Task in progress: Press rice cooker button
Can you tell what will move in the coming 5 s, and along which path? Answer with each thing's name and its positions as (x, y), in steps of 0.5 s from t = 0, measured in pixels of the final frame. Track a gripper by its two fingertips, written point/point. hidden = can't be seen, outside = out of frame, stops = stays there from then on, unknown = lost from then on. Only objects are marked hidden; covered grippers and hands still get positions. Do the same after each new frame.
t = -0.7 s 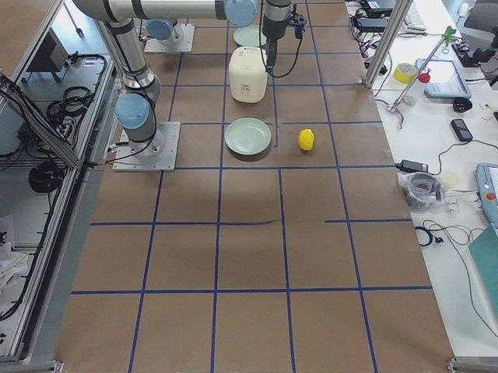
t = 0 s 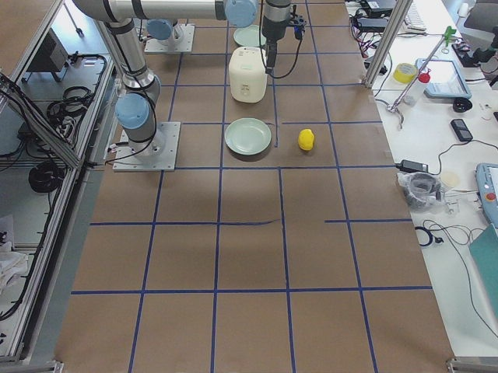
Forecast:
black robot gripper: (268, 73)/(269, 72) (268, 73)/(268, 72) (267, 72)/(267, 71) (263, 69)/(264, 68) (260, 65)/(261, 65) (256, 63)/(257, 63) (252, 65)/(253, 64) stops

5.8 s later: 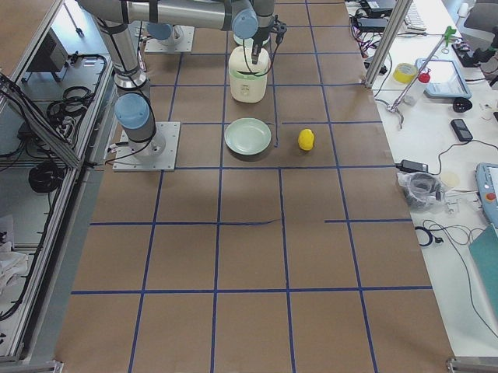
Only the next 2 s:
cream rice cooker lid: (248, 58) (249, 45) (249, 33) stops
black robot gripper: (254, 64)/(255, 63) (262, 61)/(263, 61) (269, 59)/(270, 59) (271, 63)/(272, 62) (272, 66)/(273, 65)

